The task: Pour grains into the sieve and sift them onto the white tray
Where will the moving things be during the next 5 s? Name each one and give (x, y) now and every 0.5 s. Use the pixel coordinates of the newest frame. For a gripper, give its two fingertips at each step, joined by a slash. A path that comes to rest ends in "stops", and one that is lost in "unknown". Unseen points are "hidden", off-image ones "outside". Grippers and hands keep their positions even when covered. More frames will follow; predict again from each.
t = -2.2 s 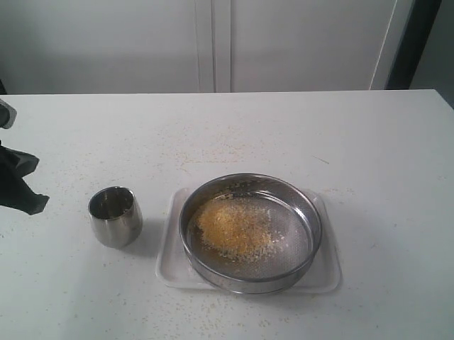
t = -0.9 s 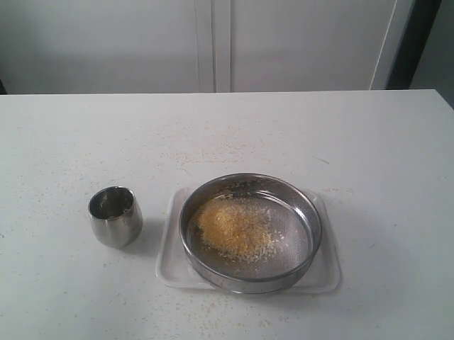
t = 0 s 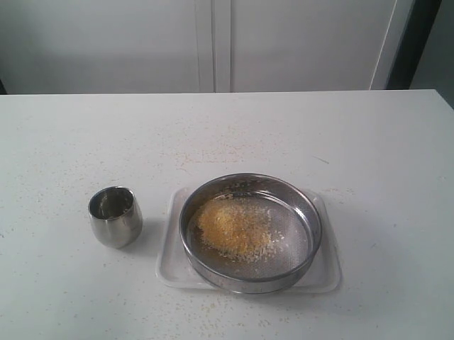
robot's right gripper: outside outside outside outside outside outside outside outside (424, 188)/(424, 188) (317, 206)/(317, 206) (315, 214)/(327, 214)

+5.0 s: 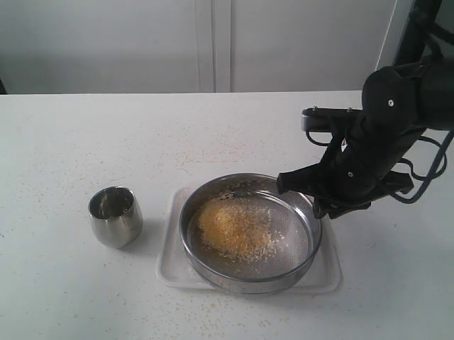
round metal sieve: (250, 232) (250, 232) (251, 233) (252, 235) (253, 233) (255, 230) (252, 225) (248, 218) (265, 215) (280, 213) (279, 218)
robot's right gripper: (315, 214)/(327, 214) (306, 212)/(325, 213) (306, 236)/(325, 238) (313, 237)/(316, 237) (312, 235)/(316, 235) (313, 229)/(316, 229) (296, 228)/(299, 228) (316, 216)/(319, 217) (329, 218)/(332, 219) (320, 220)/(323, 220) (333, 225)/(336, 226)

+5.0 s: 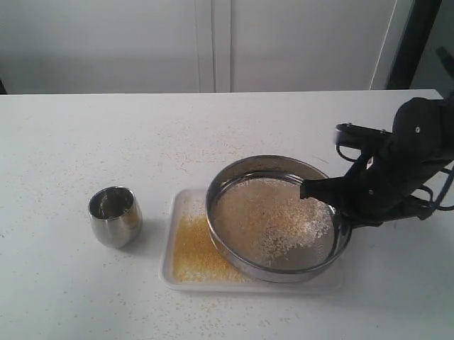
round metal sieve: (279, 218) (276, 218) (273, 218) (273, 214) (274, 212) (269, 209) (270, 210) (269, 211) (263, 209) (263, 215) (272, 211)
robot's right gripper: (333, 225)/(336, 226) (322, 219)/(325, 219) (340, 216)/(343, 217) (335, 218)/(338, 218) (329, 215)/(332, 216) (331, 225)/(334, 226) (336, 225)/(339, 226) (324, 222)/(327, 223) (334, 228)/(337, 230) (316, 234)/(319, 235) (332, 234)/(336, 235)

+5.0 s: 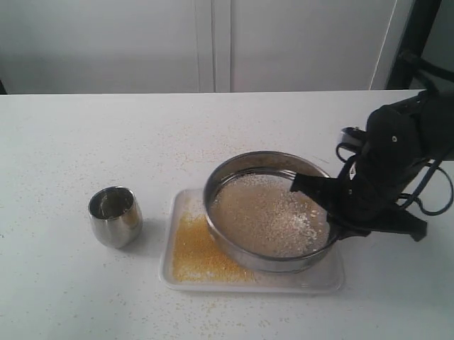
round metal sieve: (272, 211) (248, 219) (245, 221) (242, 222) (250, 216) (257, 210) (244, 215) (248, 212) (245, 214) (245, 220) (259, 217)
robot's right gripper: (332, 234)/(336, 235) (313, 233)/(316, 234) (309, 234)/(312, 235) (307, 233)/(310, 234) (323, 230)/(326, 231) (306, 230)/(309, 231) (316, 226)/(319, 227) (304, 227)/(307, 228) (305, 227)/(308, 228) (322, 230)/(325, 231) (313, 242)/(316, 243)

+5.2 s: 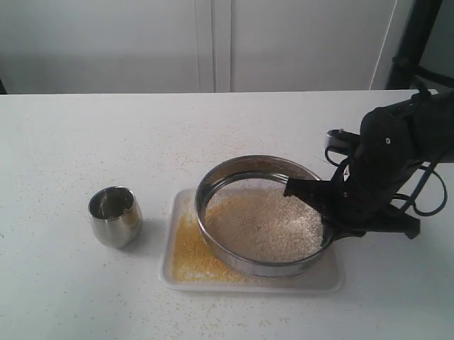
round metal sieve: (265, 215) (263, 215) (262, 214) (262, 210) (266, 192) (294, 129) (305, 119) (301, 126) (303, 135) (308, 140) (309, 146)
robot's right gripper: (323, 235)/(326, 236) (321, 229)/(324, 230) (322, 232)/(325, 233) (325, 224)/(328, 225) (330, 198)/(334, 199) (358, 143)/(361, 144) (363, 135)/(366, 136) (345, 139)/(348, 140) (352, 164)/(355, 166) (353, 167)/(355, 168) (354, 171)/(356, 173)

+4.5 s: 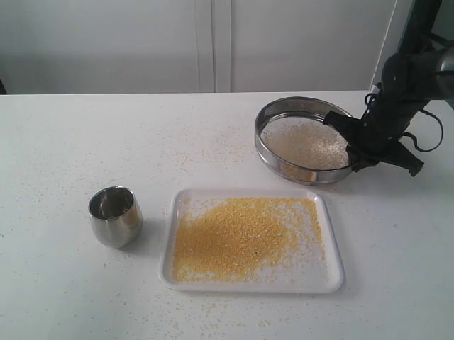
round metal sieve: (308, 140) (309, 147) (310, 150) stops
robot's right gripper: (353, 167)/(355, 168) (354, 172)/(356, 174) (348, 166)/(363, 176) (354, 151)/(373, 163) (369, 140)/(394, 147) (385, 152)/(412, 154) (382, 134)/(383, 134) (427, 98)/(427, 98) outside outside outside

